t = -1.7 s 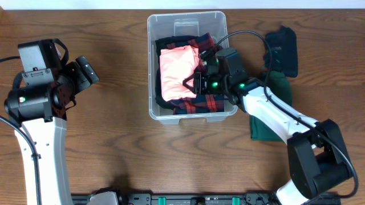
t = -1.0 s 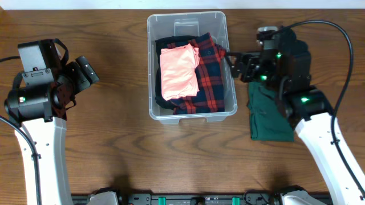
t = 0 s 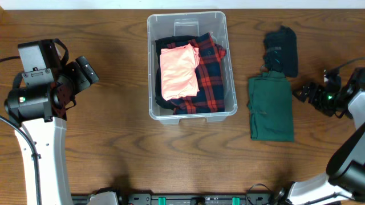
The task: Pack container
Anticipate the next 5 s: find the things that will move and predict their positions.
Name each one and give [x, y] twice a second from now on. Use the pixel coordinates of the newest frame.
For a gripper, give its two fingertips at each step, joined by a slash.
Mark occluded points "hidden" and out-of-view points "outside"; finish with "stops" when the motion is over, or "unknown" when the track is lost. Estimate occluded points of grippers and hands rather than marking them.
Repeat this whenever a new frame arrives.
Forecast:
folded green garment: [271, 106] [265, 108] [260, 109] [264, 75] [261, 46] [237, 40] [212, 35] [188, 32] [171, 40] [177, 44] [177, 42]
robot's right gripper: [293, 93]/[310, 103] [273, 95]/[286, 102] [271, 103]/[274, 104] [281, 72]/[281, 72] [258, 29]/[258, 29] [210, 18]/[210, 18] [200, 24]/[200, 24] [200, 14]/[200, 14] [181, 25]/[181, 25] [192, 30]/[195, 30] [202, 23]/[215, 20]

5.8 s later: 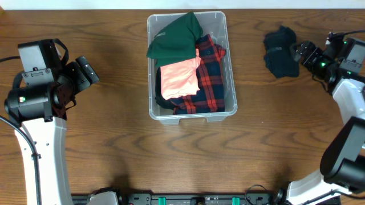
folded dark navy garment: [281, 52] [280, 52] [280, 52] [257, 39] [209, 31] [188, 50] [191, 55] [198, 58] stops
robot's right gripper: [291, 46]/[308, 59] [284, 61]/[300, 73] [280, 68]/[282, 69] [278, 22]/[279, 22] [205, 38]/[206, 38] [190, 76]/[194, 75] [188, 75]/[209, 68] [189, 46]/[204, 41] [180, 57]/[187, 56] [176, 51]/[183, 49] [160, 52]/[162, 51]

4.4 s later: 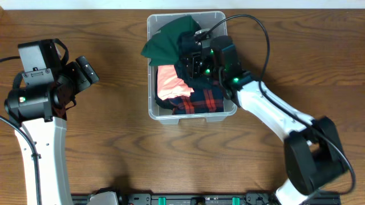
folded green garment: [171, 41] [171, 41] [172, 42] [171, 41] [173, 43] [184, 47] [182, 47] stops
folded dark navy garment: [194, 59] [197, 58] [201, 58] [201, 58] [201, 59] [213, 63] [213, 63] [213, 63] [212, 64] [207, 66] [206, 67]
clear plastic bin: [191, 67] [191, 67] [191, 67] [191, 67] [191, 67] [203, 72] [203, 72] [203, 72] [201, 72] [197, 74] [196, 74]
robot's right gripper: [179, 56]/[186, 54] [162, 47]/[165, 45] [163, 58]/[165, 58] [162, 43]/[164, 43] [169, 58]/[169, 58] [189, 62]/[191, 62] [203, 37]/[227, 33] [273, 69]/[276, 69] [246, 90]/[246, 90] [240, 88]/[240, 88] [260, 49]/[289, 47]

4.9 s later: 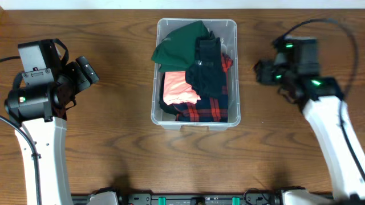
robot's left gripper: [56, 86]/[87, 70] [56, 86]/[87, 70] [56, 86]/[87, 70] [56, 86]/[87, 70] [56, 86]/[87, 70] [56, 86]/[87, 70] [56, 86]/[87, 70] [56, 86]/[87, 70] [55, 94]/[88, 78] [67, 120]/[104, 115] [99, 131]/[129, 131]
robot's right gripper: [257, 61]/[275, 61] [273, 62]/[312, 56] [288, 72]/[330, 71] [301, 86]/[343, 89] [283, 120]/[319, 123] [277, 122]/[308, 127] stops

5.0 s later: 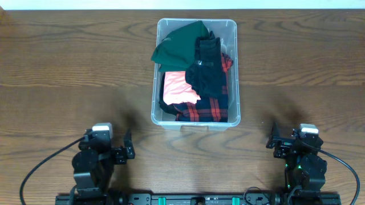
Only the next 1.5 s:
robot's left gripper: [99, 131]/[129, 131] [105, 134]/[134, 135] stops

